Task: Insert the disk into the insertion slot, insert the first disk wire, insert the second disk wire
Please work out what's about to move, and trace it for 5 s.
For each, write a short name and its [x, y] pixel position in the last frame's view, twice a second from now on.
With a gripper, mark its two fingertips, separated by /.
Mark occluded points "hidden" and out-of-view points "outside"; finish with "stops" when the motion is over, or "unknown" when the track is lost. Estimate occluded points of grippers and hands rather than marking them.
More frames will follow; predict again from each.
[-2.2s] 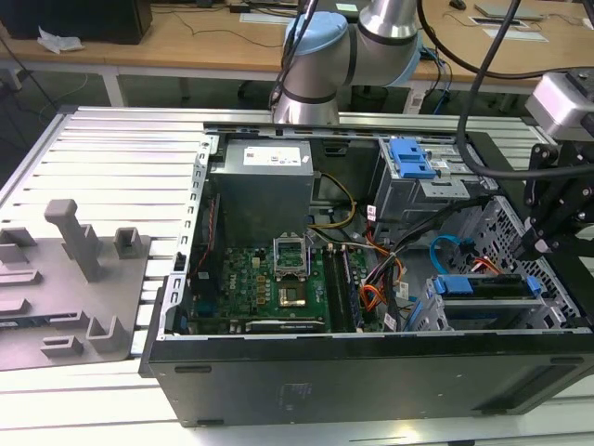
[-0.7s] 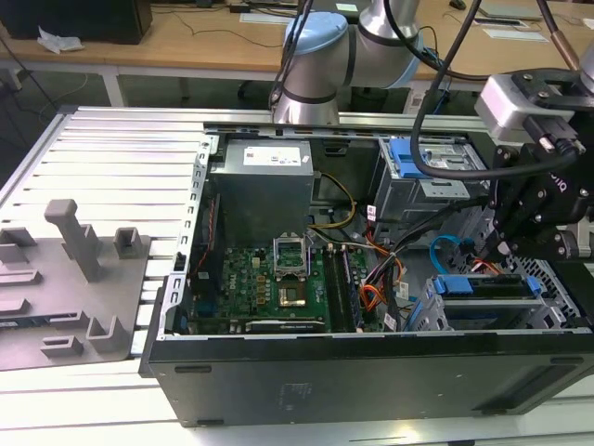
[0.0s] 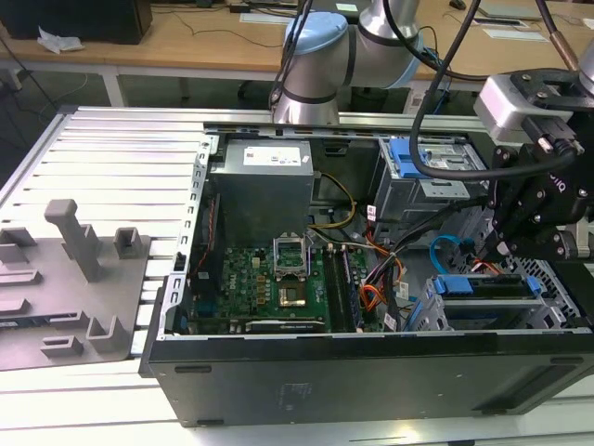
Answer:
gripper: [485, 258]/[486, 259] [485, 258]/[485, 259] [484, 256]/[487, 262] [491, 253]/[494, 260] [486, 242]/[489, 249] [483, 236]/[485, 242] [483, 236]/[485, 242] [480, 231]/[488, 247] [472, 231]/[480, 247] [458, 232]/[465, 248] [455, 236]/[463, 253]

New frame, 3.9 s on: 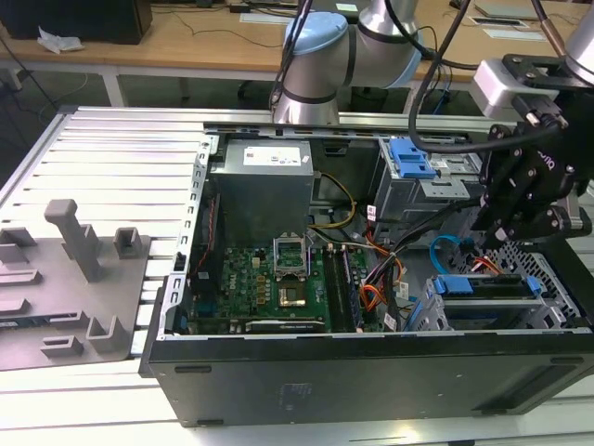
gripper: [476, 231]/[484, 247] [459, 231]/[466, 248] [456, 235]/[463, 251] [454, 240]/[462, 257] [456, 241]/[465, 258] [459, 247]/[462, 252] [459, 247]/[462, 252] [461, 247]/[463, 252] [463, 251]/[465, 256] [468, 262]/[471, 267] [472, 270]/[474, 275]

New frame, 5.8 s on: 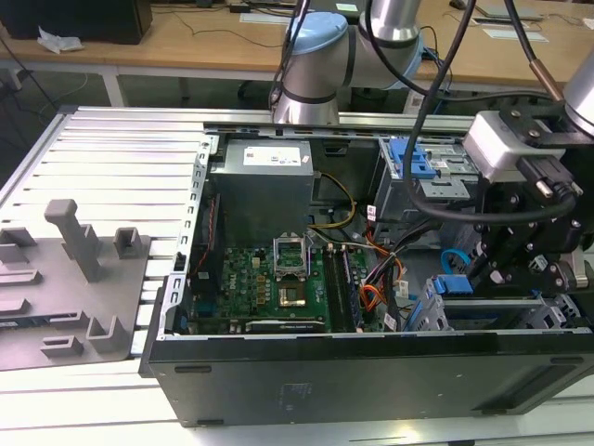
gripper: [475, 280]/[478, 286] [476, 281]/[478, 286] [476, 278]/[479, 284] [477, 277]/[479, 283] [477, 277]/[480, 283] [477, 277]/[479, 283] [476, 280]/[478, 285] [479, 278]/[481, 284] [483, 273]/[485, 279] stops

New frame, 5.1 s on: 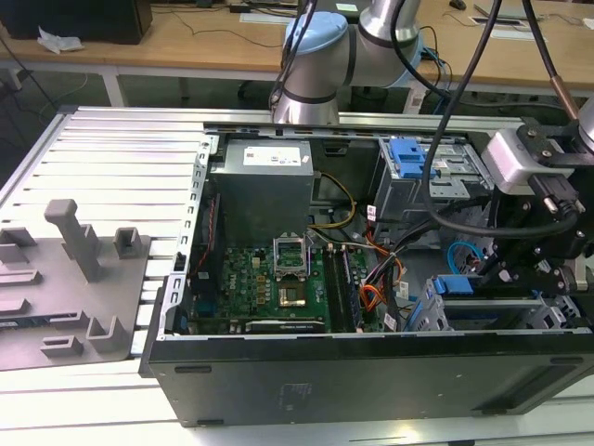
gripper: [485, 277]/[488, 282] [486, 278]/[488, 283] [485, 274]/[491, 286] [496, 259]/[502, 272] [503, 250]/[509, 262] [506, 246]/[512, 258] [508, 250]/[511, 254] [509, 252]/[510, 252] [508, 252]/[509, 253] [506, 255]/[506, 255] [501, 260]/[501, 261]

